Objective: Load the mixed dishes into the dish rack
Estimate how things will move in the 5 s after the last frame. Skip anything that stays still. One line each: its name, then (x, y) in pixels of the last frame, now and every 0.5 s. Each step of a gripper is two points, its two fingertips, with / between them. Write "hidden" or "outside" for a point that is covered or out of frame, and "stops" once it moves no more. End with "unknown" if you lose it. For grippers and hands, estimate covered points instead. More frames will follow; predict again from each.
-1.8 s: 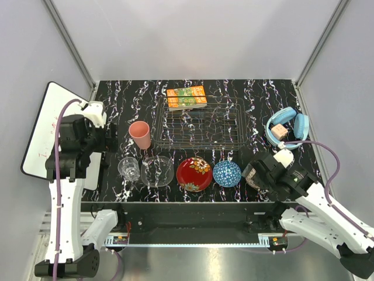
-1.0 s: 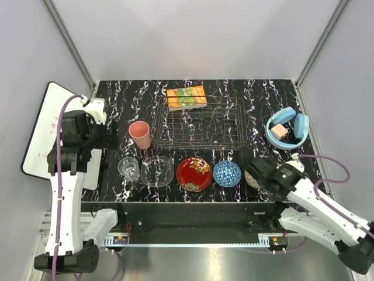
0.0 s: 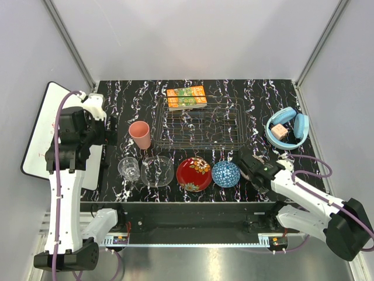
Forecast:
brown patterned bowl: (252, 169) (249, 159) (248, 127) (242, 103) (238, 98) (233, 104) (231, 109) (233, 112) (233, 115) (231, 120) (231, 121)
left gripper: (113, 143)/(113, 117) (112, 144)/(112, 118) (112, 145)/(112, 118) (113, 145)/(113, 119) (114, 147)/(113, 120) (114, 147)/(113, 121) (114, 147)/(114, 122) (114, 149)/(114, 124) (115, 151)/(114, 125) (119, 151)/(121, 126) (153, 162)/(159, 142)
right gripper: (240, 158)/(244, 166) (242, 154)/(245, 159) (239, 125)/(243, 128) (236, 102)/(241, 107) (232, 95)/(237, 101) (228, 99)/(233, 105) (227, 103)/(231, 108) (228, 105)/(232, 110) (226, 107)/(231, 113) (225, 107)/(234, 109) (238, 114)/(253, 104)

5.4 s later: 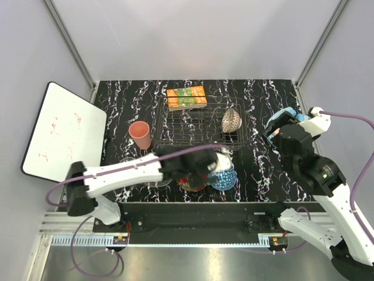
blue and red patterned bowl: (222, 177) (222, 177) hidden hidden (225, 167) (236, 130) (238, 121) (240, 130) (237, 131) (233, 133) (229, 136)
left gripper: (208, 185)/(214, 174) (218, 196)/(234, 192) (224, 198)/(237, 196) (225, 192)/(232, 190) (227, 180)/(231, 177) (237, 136)/(241, 132) (240, 120)/(242, 118) (242, 127)/(244, 124) (239, 128)/(241, 125) (234, 131)/(237, 128) (229, 134)/(237, 128)
right gripper: (266, 135)/(285, 115) (271, 143)/(291, 123) (273, 145)/(294, 125) (273, 145)/(293, 125) (274, 144)/(294, 124) (275, 142)/(295, 122) (270, 140)/(289, 119) (272, 141)/(291, 120) (271, 141)/(290, 121) (269, 141)/(287, 122) (266, 140)/(281, 120)

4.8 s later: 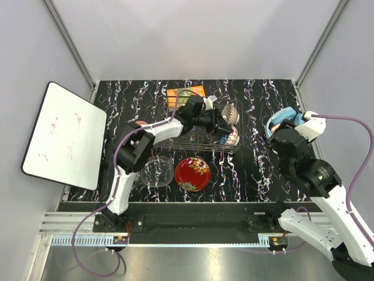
brown patterned bowl: (230, 115) (230, 115) (229, 115) (229, 115) (234, 115) (238, 116) stops
blue and red patterned bowl: (229, 136) (230, 136) (229, 136) (229, 136) (235, 135) (239, 136) (240, 138) stops
wire dish rack: (198, 124) (198, 124) (198, 124) (198, 124) (203, 124) (206, 124) (208, 125) stops
left gripper: (230, 133)/(233, 131) (228, 134)/(242, 125) (194, 120)/(206, 114) (176, 127)/(185, 119) (176, 144)/(187, 130) (178, 152)/(191, 136) (178, 158)/(192, 141) (178, 162)/(191, 145) (177, 150)/(190, 133) (164, 142)/(176, 124) (159, 143)/(170, 124)
right gripper: (268, 141)/(286, 121) (263, 138)/(275, 119) (247, 128)/(251, 113) (241, 127)/(242, 113) (248, 127)/(249, 113) (253, 129)/(254, 114) (255, 130)/(256, 115) (255, 127)/(257, 111) (249, 146)/(247, 135) (219, 168)/(223, 151) (205, 172)/(211, 155)

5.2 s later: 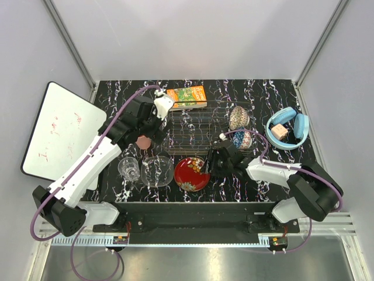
red floral plate: (192, 174) (188, 175) (189, 182) (198, 182) (204, 177) (208, 177) (214, 181) (216, 179) (215, 178) (212, 176) (211, 177)
right gripper: (203, 172)/(209, 156) (205, 176)/(207, 168) (206, 181)/(207, 176) (214, 178)/(214, 173) (216, 169)/(215, 164) (215, 165)/(213, 157) (221, 174)/(217, 165) (231, 184)/(226, 176) (229, 182)/(227, 176) (228, 182)/(226, 177) (227, 183)/(226, 179)

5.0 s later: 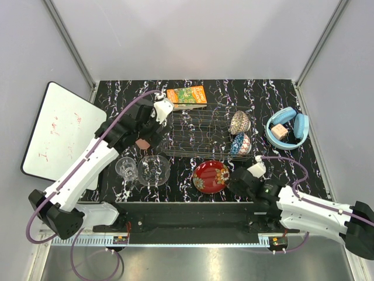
red floral plate: (211, 177) (208, 177) (205, 172) (205, 133) (216, 103) hidden hidden hidden hidden hidden (220, 121)
left gripper: (155, 146)/(166, 130) (151, 147)/(164, 130) (147, 149)/(160, 132) (146, 150)/(157, 133) (145, 150)/(157, 134) (145, 150)/(157, 133) (145, 148)/(156, 131) stops
right gripper: (227, 184)/(227, 179) (224, 180)/(224, 175) (220, 171)/(220, 166) (219, 130)/(219, 125) (221, 100)/(218, 95) (219, 111)/(216, 106) (221, 122)/(220, 118) (221, 125)/(220, 120) (218, 125)/(217, 120) (217, 127)/(216, 119) (200, 144)/(196, 137)

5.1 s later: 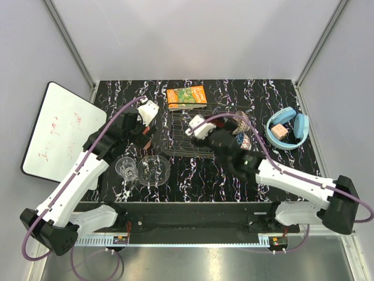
clear glass plate: (154, 170) (154, 170) (154, 170) (152, 170) (149, 173) (172, 171) (191, 151) hidden hidden (185, 134) (185, 134)
left gripper: (144, 147)/(155, 129) (142, 146)/(153, 128) (139, 146)/(150, 129) (137, 148)/(149, 131) (137, 148)/(149, 132) (137, 148)/(150, 132) (138, 148)/(150, 131) (138, 148)/(150, 131) (140, 148)/(152, 131) (143, 148)/(154, 131) (156, 141)/(166, 126)
right gripper: (199, 146)/(194, 139) (178, 176)/(173, 163) (170, 181)/(169, 160) (166, 176)/(165, 159) (165, 174)/(165, 162) (188, 173)/(188, 168) (206, 152)/(205, 148) (217, 140)/(215, 135) (213, 137)/(211, 129) (205, 126)/(202, 114) (196, 134)/(193, 119)

